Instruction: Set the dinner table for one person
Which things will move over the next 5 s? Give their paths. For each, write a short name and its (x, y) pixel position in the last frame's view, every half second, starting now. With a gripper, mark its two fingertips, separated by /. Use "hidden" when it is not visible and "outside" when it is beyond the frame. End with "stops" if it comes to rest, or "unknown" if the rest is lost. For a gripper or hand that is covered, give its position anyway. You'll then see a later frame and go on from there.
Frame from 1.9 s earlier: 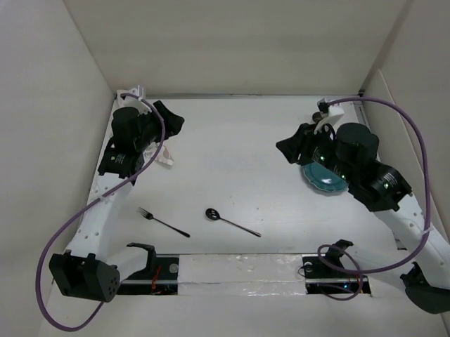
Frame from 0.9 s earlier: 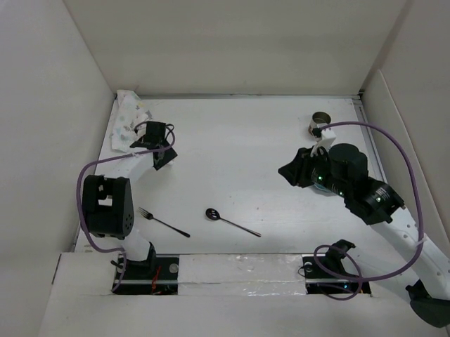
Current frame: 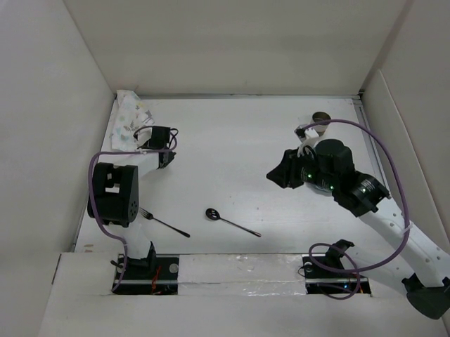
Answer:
animal-print cloth placemat: (136, 129) (182, 101) (233, 130) (220, 173) (213, 180) (213, 179) (213, 179) (214, 179) (234, 101) (223, 96) (234, 138)
robot's left gripper: (166, 160)/(167, 158) (187, 80)/(188, 79) (156, 78)/(158, 77) (178, 136)/(179, 135) (178, 128)/(179, 127) (178, 125)/(180, 124) (179, 125)/(180, 124) (179, 125)/(180, 124) (180, 62)/(180, 60) (156, 131)/(156, 124) (146, 151)/(155, 138)
robot's right gripper: (266, 175)/(271, 173) (262, 164)/(267, 163) (261, 149)/(276, 147) (274, 173)/(274, 173) (260, 200)/(274, 200) (259, 211)/(270, 211) (261, 212)/(265, 212) (265, 199)/(265, 199) (286, 50)/(286, 50) (289, 132)/(289, 132) (292, 169)/(292, 169)

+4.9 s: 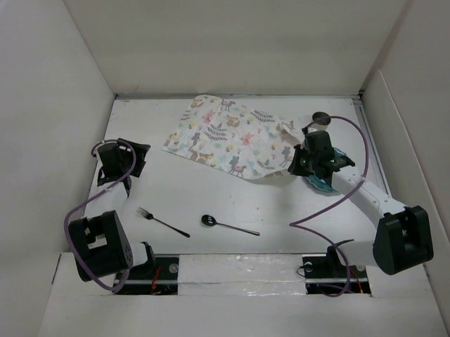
animal-print cloth placemat: (233, 138) (236, 138) (236, 138) (236, 138) (237, 139) (237, 140) (234, 142) (228, 148) (227, 155) (228, 158) (228, 159)
robot's left gripper: (144, 160)/(149, 146) (155, 158)/(166, 150) (163, 151)/(166, 149) (161, 151)/(162, 151) (153, 162)/(157, 159) (162, 147)/(172, 142) (162, 149)/(163, 148) (150, 171)/(152, 171) (152, 177)/(154, 176) (153, 181)/(154, 181) (147, 163)/(155, 159)
robot's right gripper: (289, 169)/(289, 169) (294, 173)/(294, 173) (293, 172)/(293, 172) (293, 176)/(293, 176) (291, 180)/(291, 180) (289, 179)/(289, 179) (290, 179)/(290, 179) (289, 180)/(289, 180) (301, 180)/(301, 180) (302, 184)/(302, 184) (295, 179)/(303, 182)

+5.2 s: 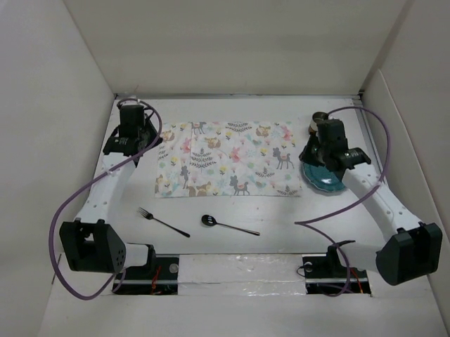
metal cup with brown band: (319, 124) (319, 124) (319, 124) (321, 122) (290, 110) (279, 121) (278, 125) stops
teal plate: (328, 168) (328, 168) (328, 168) (328, 168) (328, 168) (328, 168) (328, 168) (328, 168) (328, 168) (328, 168) (334, 161)
robot's left gripper: (155, 140)/(159, 138) (215, 140)/(217, 140) (211, 152)/(217, 151) (212, 153)/(218, 152) (208, 146)/(215, 146) (206, 147)/(212, 146) (205, 148)/(212, 148) (208, 149)/(209, 149) (209, 155)/(214, 156) (205, 160)/(211, 161) (202, 159)/(208, 160)
robot's right gripper: (301, 155)/(301, 155) (334, 115)/(334, 115) (332, 117)/(338, 121) (333, 123)/(333, 123) (301, 108)/(301, 108) (289, 119)/(289, 119) (286, 123)/(289, 124) (322, 127)/(322, 127) (345, 178)/(350, 192) (338, 179)/(339, 191) (348, 174)/(348, 175)

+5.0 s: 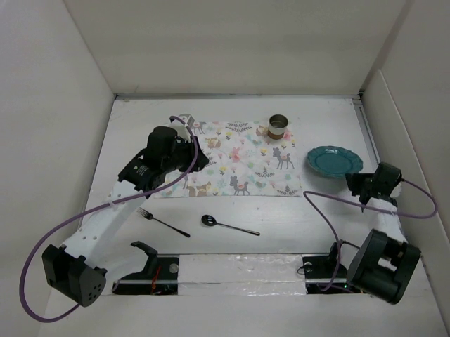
teal plate: (334, 161) (321, 107) (244, 133) (219, 148) (219, 154) (221, 158) stops
black spoon: (226, 225) (226, 225) (226, 225) (226, 225) (226, 225) (226, 225) (226, 225) (226, 225) (228, 221) (241, 181) (257, 150)
robot's left gripper: (202, 159)/(208, 160) (199, 138)/(207, 138) (174, 118)/(193, 116) (172, 127)/(191, 124) (173, 133)/(191, 130) (176, 130)/(192, 128) (181, 123)/(184, 122) (178, 128)/(186, 128) (177, 128)/(185, 127) (179, 130)/(187, 129) (183, 135)/(191, 134)
robot's right gripper: (348, 174)/(348, 175) (356, 120)/(356, 120) (248, 134)/(248, 134) (240, 144)/(240, 144) (240, 152)/(241, 153) (240, 155)/(249, 161) (235, 190)/(237, 189) (224, 227)/(233, 217) (225, 223)/(225, 223) (242, 157)/(242, 157) (259, 153)/(259, 153)

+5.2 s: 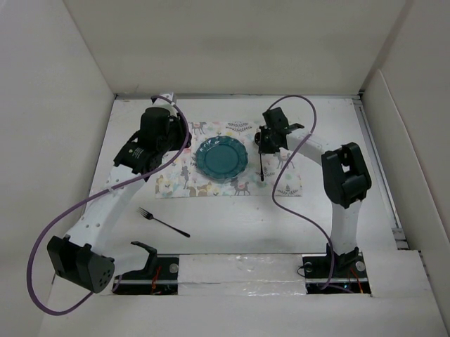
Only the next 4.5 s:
black fork: (162, 222) (162, 222) (162, 222) (162, 222) (164, 214) (169, 181) (186, 145) (182, 152) (184, 157) (185, 159)
robot's left gripper: (183, 135)/(190, 135) (182, 137)/(190, 136) (185, 122)/(188, 122) (153, 118)/(166, 113) (152, 132)/(165, 127) (145, 131)/(158, 126) (156, 142)/(169, 138) (153, 147)/(166, 143) stops
robot's right gripper: (260, 152)/(260, 152) (258, 151)/(263, 152) (211, 176)/(211, 176) (163, 224)/(170, 215) (158, 220)/(158, 220) (164, 182)/(164, 182) (185, 135)/(185, 135) (184, 147)/(184, 147) (185, 151)/(185, 151) (184, 151)/(185, 151)

